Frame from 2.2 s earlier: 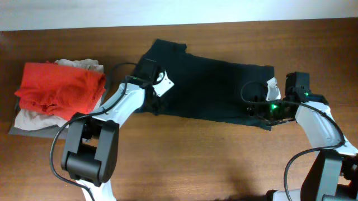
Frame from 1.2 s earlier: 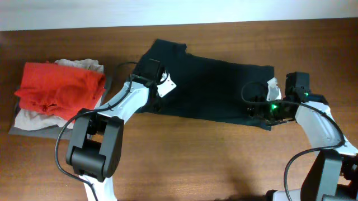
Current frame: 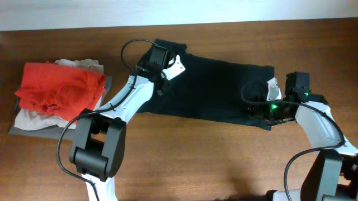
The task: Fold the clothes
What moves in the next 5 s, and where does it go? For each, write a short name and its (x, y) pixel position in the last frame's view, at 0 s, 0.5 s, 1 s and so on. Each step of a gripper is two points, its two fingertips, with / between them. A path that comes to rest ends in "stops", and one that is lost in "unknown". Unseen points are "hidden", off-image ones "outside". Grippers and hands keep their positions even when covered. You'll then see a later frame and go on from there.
robot's left gripper: (157, 73)/(165, 82) (157, 95)/(157, 95) (155, 77)/(155, 77) (141, 71)/(148, 76) (141, 38)/(160, 46) (135, 54)/(155, 59) (134, 60)/(155, 65) (136, 88)/(150, 90) (125, 90)/(141, 93) (137, 98)/(137, 98) (137, 102)/(137, 102)
robot's right gripper: (241, 109)/(253, 114) (241, 109)/(253, 115) (241, 109)/(253, 115) (243, 108)/(255, 114) (269, 59)/(288, 66) (262, 69)/(282, 79) (257, 74)/(278, 87) (269, 94)/(272, 96) (262, 110)/(268, 114) (261, 111)/(272, 118) (259, 118)/(260, 119)

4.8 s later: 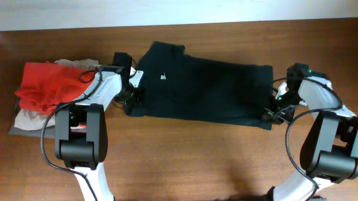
dark green T-shirt: (201, 90) (202, 95) (202, 108) (201, 112) stops
robot's left gripper: (137, 102)/(137, 102) (137, 105)/(138, 105) (135, 125)/(136, 125) (138, 134)/(138, 134) (123, 126)/(131, 126) (121, 76)/(138, 78) (133, 57)/(151, 63) (145, 63)/(160, 67) (150, 68)/(160, 70) (155, 68)/(155, 68) (156, 88)/(156, 88)
robot's right gripper: (260, 119)/(264, 122) (261, 123)/(261, 123) (284, 146)/(284, 146) (285, 141)/(285, 141) (282, 116)/(285, 118) (270, 88)/(290, 105) (251, 78)/(270, 97) (253, 83)/(274, 101) (257, 86)/(279, 103) stops

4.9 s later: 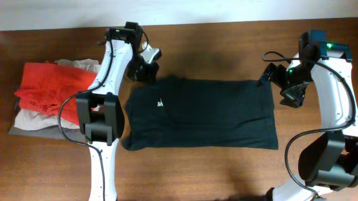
robot's left gripper: (155, 84)/(155, 84) (153, 96)/(157, 97) (155, 80)/(165, 82) (172, 87)/(175, 88) (171, 89)/(172, 89) (177, 100)/(180, 101) (189, 108)/(191, 108) (156, 72)/(169, 78) (152, 87)/(165, 91) (159, 97)/(170, 101) (162, 108)/(168, 110)

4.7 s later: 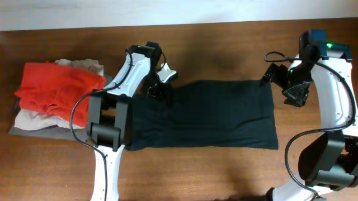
robot's left gripper: (159, 100)/(170, 104) (165, 115)/(167, 116) (164, 121)/(168, 121) (169, 109)/(173, 110) (170, 68)/(177, 71) (165, 66)/(173, 70) (170, 68)/(177, 71) stops
robot's right gripper: (261, 86)/(284, 102) (261, 86)/(284, 102) (261, 86)/(284, 102) (260, 85)/(282, 102) (256, 75)/(270, 96) (245, 77)/(252, 96) (246, 77)/(250, 92) (244, 75)/(245, 86) (246, 83)/(247, 88) (247, 89)/(247, 89) (255, 89)/(255, 89)

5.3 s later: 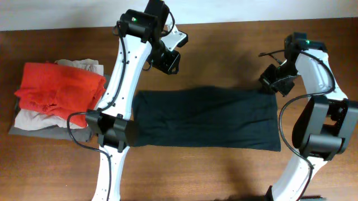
robot's left gripper: (171, 68)/(178, 72) (170, 68)/(178, 72) (166, 67)/(176, 72) (143, 63)/(155, 64) (153, 91)/(160, 90) (126, 89)/(141, 89) (150, 114)/(163, 110) (154, 113)/(165, 108) (158, 106)/(167, 103) (163, 104)/(163, 104) (148, 109)/(148, 109)
robot's right gripper: (262, 92)/(262, 92) (262, 105)/(262, 106) (256, 112)/(261, 114) (267, 110)/(271, 112) (265, 108)/(268, 110) (264, 108)/(268, 110) (264, 108)/(268, 110) (264, 108)/(268, 110) (264, 108)/(268, 110) (264, 108)/(268, 110) (270, 108)/(274, 111)

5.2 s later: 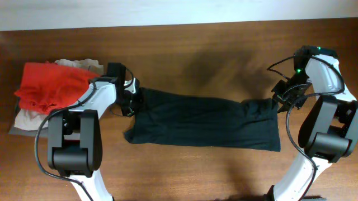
robot's left gripper: (148, 108)/(148, 108) (143, 110)/(143, 110) (143, 111)/(143, 111) (143, 111)/(143, 111) (135, 108)/(135, 108) (135, 109)/(137, 107) (134, 107)/(139, 103) (142, 94)/(152, 95) (128, 104)/(141, 104) (139, 99)/(147, 99) (147, 95)/(153, 97)
robot's right gripper: (273, 109)/(277, 112) (270, 104)/(280, 111) (260, 105)/(270, 114) (264, 118)/(264, 118) (271, 118)/(271, 118) (273, 118)/(278, 122) (284, 108)/(288, 112) (278, 102)/(288, 111) (278, 102)/(287, 110) (275, 105)/(275, 105) (251, 109)/(252, 109)

